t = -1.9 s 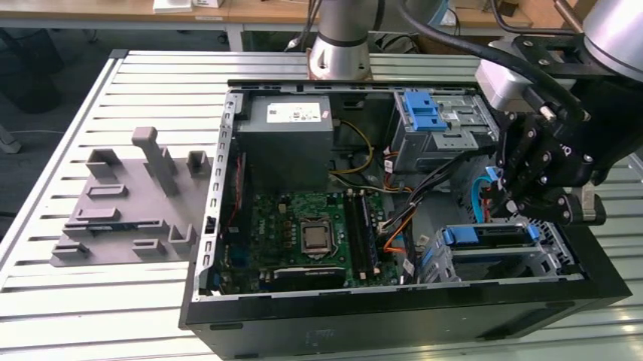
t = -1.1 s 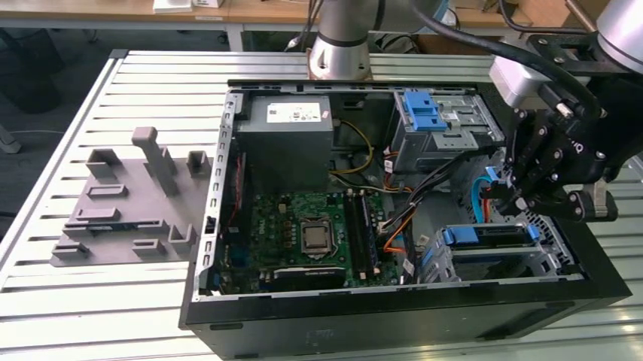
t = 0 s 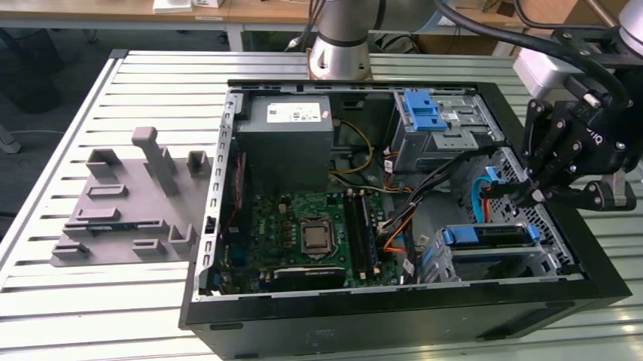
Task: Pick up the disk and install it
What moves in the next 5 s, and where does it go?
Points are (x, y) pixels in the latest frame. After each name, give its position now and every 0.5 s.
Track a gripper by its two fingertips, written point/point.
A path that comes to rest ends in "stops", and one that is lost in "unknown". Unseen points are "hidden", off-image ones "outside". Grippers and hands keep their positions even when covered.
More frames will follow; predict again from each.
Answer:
gripper: (524, 201)/(524, 201) (526, 196)/(526, 196) (527, 191)/(527, 192) (527, 186)/(527, 187) (524, 181)/(524, 181) (523, 178)/(523, 179) (523, 178)/(523, 179) (519, 178)/(522, 183) (517, 177)/(522, 187) stops

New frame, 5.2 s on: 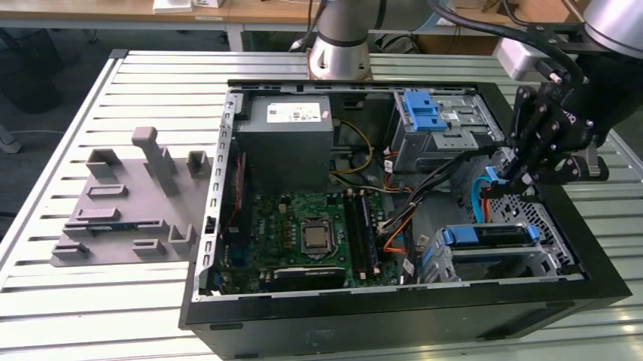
gripper: (512, 178)/(517, 187) (512, 180)/(517, 190) (512, 182)/(517, 192) (513, 186)/(516, 190) (513, 186)/(516, 191) (513, 187)/(516, 191) (515, 189)/(517, 193) (516, 194)/(519, 198) stops

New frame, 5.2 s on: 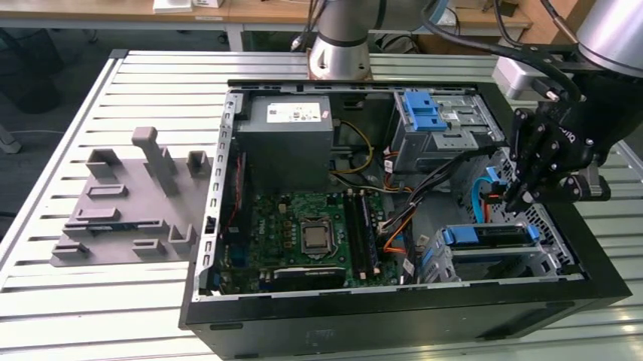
black SATA power connector: (502, 199) (502, 199) (502, 200) (503, 201) (503, 202) (505, 205) (506, 208) (506, 210) stops
gripper: (515, 200)/(518, 205) (515, 202)/(517, 207) (515, 202)/(517, 207) (514, 205)/(517, 210) (514, 207)/(516, 212) (515, 210)/(517, 215) (513, 213)/(516, 218) (512, 214)/(515, 219) stops

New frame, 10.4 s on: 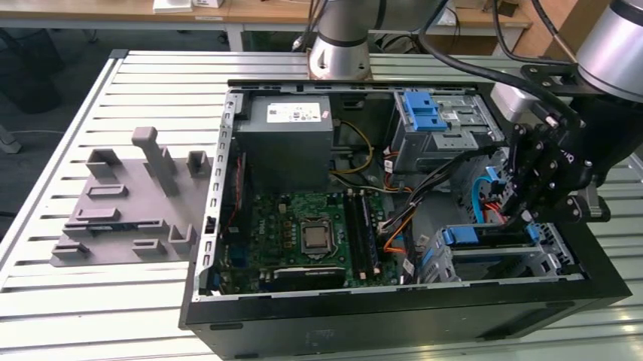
gripper: (512, 213)/(518, 224) (515, 218)/(515, 218) (515, 218)/(515, 218) (517, 216)/(517, 216) (517, 216)/(517, 216) (513, 216)/(513, 216) (514, 213)/(515, 213) (511, 211)/(512, 212) (503, 211)/(503, 211) (504, 205)/(505, 205) (506, 196)/(507, 197)

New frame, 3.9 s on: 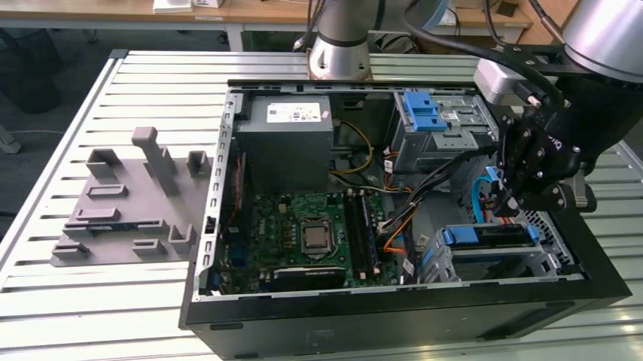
gripper: (504, 211)/(504, 212) (504, 206)/(504, 207) (506, 198)/(506, 199) (506, 190)/(506, 191) (506, 187)/(506, 187) (503, 181)/(505, 186) (499, 175)/(504, 184) (498, 176)/(503, 186) (497, 179)/(502, 188) stops

